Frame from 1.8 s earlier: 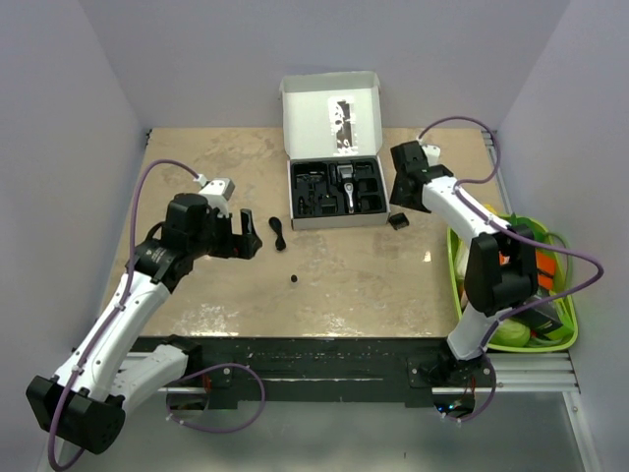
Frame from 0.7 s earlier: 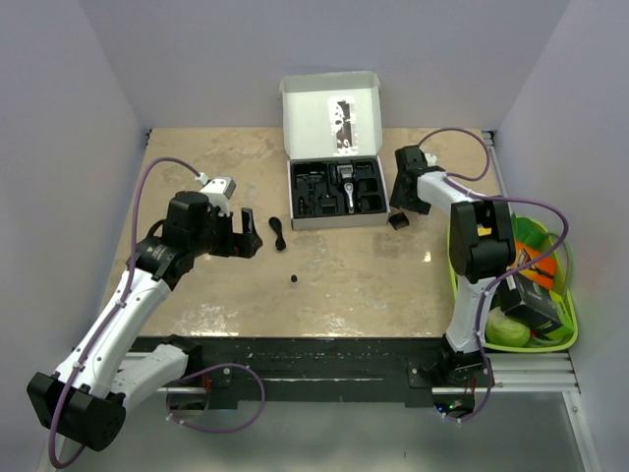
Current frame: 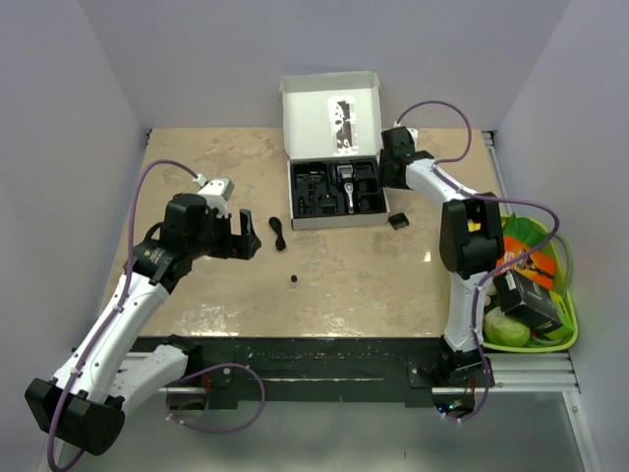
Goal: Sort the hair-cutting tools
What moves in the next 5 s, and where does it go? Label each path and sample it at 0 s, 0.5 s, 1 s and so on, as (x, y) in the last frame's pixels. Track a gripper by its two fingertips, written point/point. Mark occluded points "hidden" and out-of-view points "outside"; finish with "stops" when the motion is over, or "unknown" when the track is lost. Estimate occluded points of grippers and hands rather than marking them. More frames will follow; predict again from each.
white hair clipper kit box with black tray: (334, 152) (326, 150) (309, 154) (291, 158) (286, 159) stops
black clipper comb attachment: (398, 221) (398, 221) (398, 221) (398, 221) (398, 221) (398, 221) (398, 221) (398, 221) (398, 221) (398, 221) (382, 204)
robot's left gripper: (227, 238)/(260, 243) (227, 240)/(260, 244) (227, 240)/(260, 244) (224, 238)/(257, 242) (222, 239)/(255, 244) (227, 242)/(259, 248) (235, 253)/(264, 260) stops
robot's right gripper: (387, 185)/(407, 186) (379, 172)/(399, 173) (362, 186)/(381, 186) (331, 209)/(350, 206) (331, 212)/(353, 206) (375, 206)/(404, 198) (384, 213)/(409, 203) (385, 217)/(410, 207) (387, 224)/(409, 215) (391, 222)/(405, 217) (390, 216)/(403, 211)

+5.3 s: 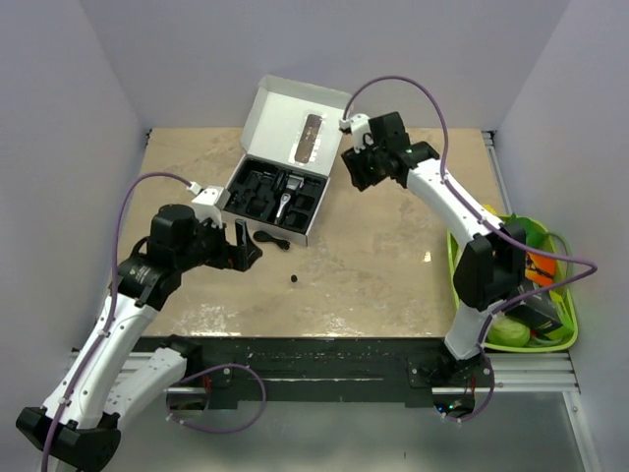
black clipper comb attachment: (362, 183) (320, 174) (309, 180) (308, 185) stops
robot's right gripper: (356, 182)/(370, 173) (314, 175)/(325, 163) (304, 183)/(313, 171) (303, 191)/(310, 178) (307, 189)/(313, 176) (307, 189)/(314, 175) (306, 190)/(313, 176) (304, 192)/(312, 174) (300, 188)/(310, 171) (311, 169)/(311, 169) (311, 174)/(311, 174)

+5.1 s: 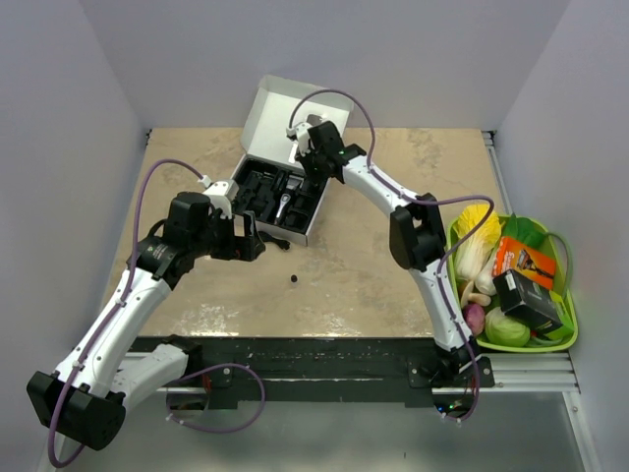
white hair clipper kit box with black tray: (286, 159) (286, 159) (286, 159) (286, 159) (286, 159) (290, 161) (300, 167) (311, 170) (322, 172) stops
black clipper comb attachment: (311, 187) (311, 187) (311, 187) (311, 187) (311, 187) (316, 187) (331, 186) hidden hidden hidden hidden
robot's left gripper: (232, 242)/(264, 246) (232, 244)/(264, 248) (225, 235)/(259, 238) (219, 183)/(233, 181) (214, 169)/(214, 169) (220, 191)/(220, 191) (243, 202)/(243, 202) (274, 218)/(274, 218) (273, 219)/(277, 219) (252, 226)/(271, 222) (259, 247)/(276, 238)
robot's right gripper: (311, 177)/(311, 177) (311, 179)/(311, 179) (310, 169)/(314, 167) (324, 191)/(332, 186) (338, 213)/(353, 208) (330, 231)/(347, 228) (340, 231)/(358, 229) (342, 223)/(363, 221) (346, 227)/(367, 225) (342, 231)/(363, 228) (344, 241)/(365, 237)

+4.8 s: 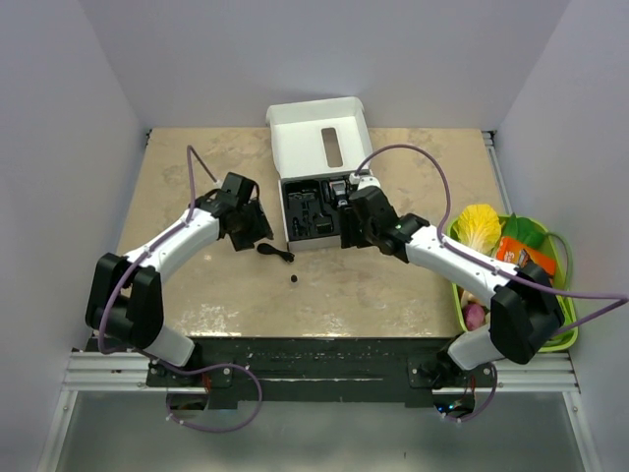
bundled black cable: (275, 252) (275, 252) (275, 252) (275, 251) (272, 252) (270, 209) (278, 194) (289, 193) (300, 191) (302, 195) (299, 198)
robot's left gripper: (255, 246)/(272, 238) (259, 251)/(274, 240) (259, 257)/(274, 245) (266, 250)/(276, 242) (270, 247)/(270, 247) (268, 203)/(268, 203) (287, 170)/(288, 170) (300, 174)/(301, 174) (306, 178)/(306, 178) (316, 186)/(317, 187) (307, 190)/(308, 190)

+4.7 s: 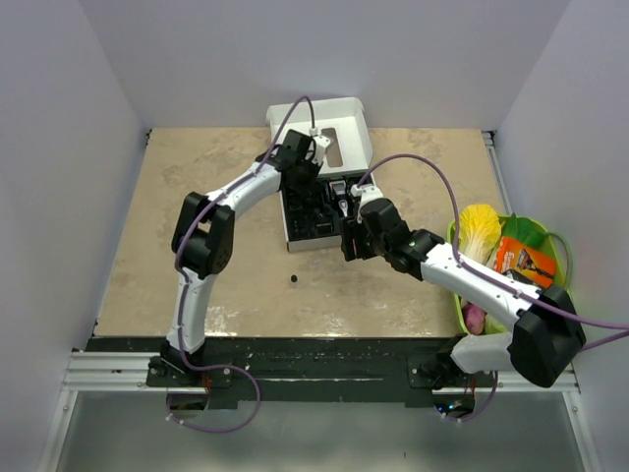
robot's left gripper: (311, 189)/(311, 189) (301, 187)/(310, 192) (296, 167)/(310, 173) (265, 209)/(279, 210) (267, 290)/(279, 291) (280, 286)/(293, 289) (290, 281)/(303, 285) (292, 278)/(304, 281) (294, 277)/(299, 278) (321, 251)/(327, 253) (308, 221)/(314, 222)
robot's right gripper: (343, 247)/(364, 241) (342, 247)/(363, 241) (339, 246)/(360, 239) (340, 255)/(360, 248) (348, 257)/(369, 251) (352, 263)/(373, 257) (353, 270)/(375, 264) (352, 275)/(373, 269) (350, 278)/(371, 271) (347, 277)/(367, 270) (344, 277)/(364, 270)

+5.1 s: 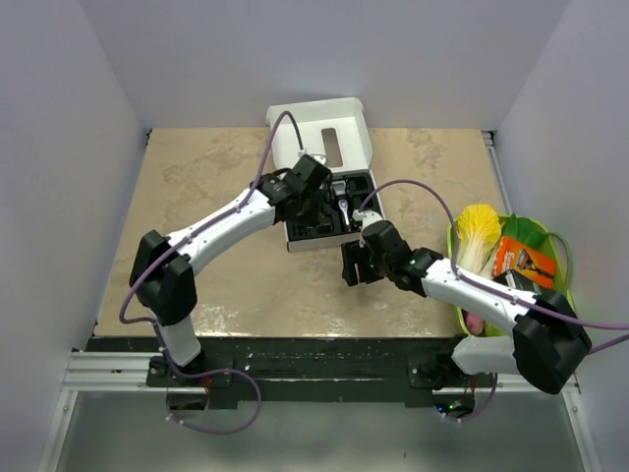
robot's left gripper: (309, 221)/(315, 222) (302, 223)/(308, 224) (295, 227)/(301, 227) (297, 232)/(302, 232) (296, 233)/(304, 233) (295, 232)/(304, 231) (286, 226)/(295, 225) (280, 214)/(281, 214) (262, 225)/(262, 225) (258, 229)/(258, 229) (258, 230)/(258, 230)
robot's right gripper: (343, 275)/(364, 268) (339, 275)/(359, 268) (333, 276)/(353, 269) (331, 276)/(350, 269) (332, 279)/(351, 272) (331, 279)/(351, 272) (326, 267)/(346, 260) (320, 239)/(325, 237) (302, 231)/(302, 231) (290, 226)/(290, 226) (294, 222)/(294, 222)

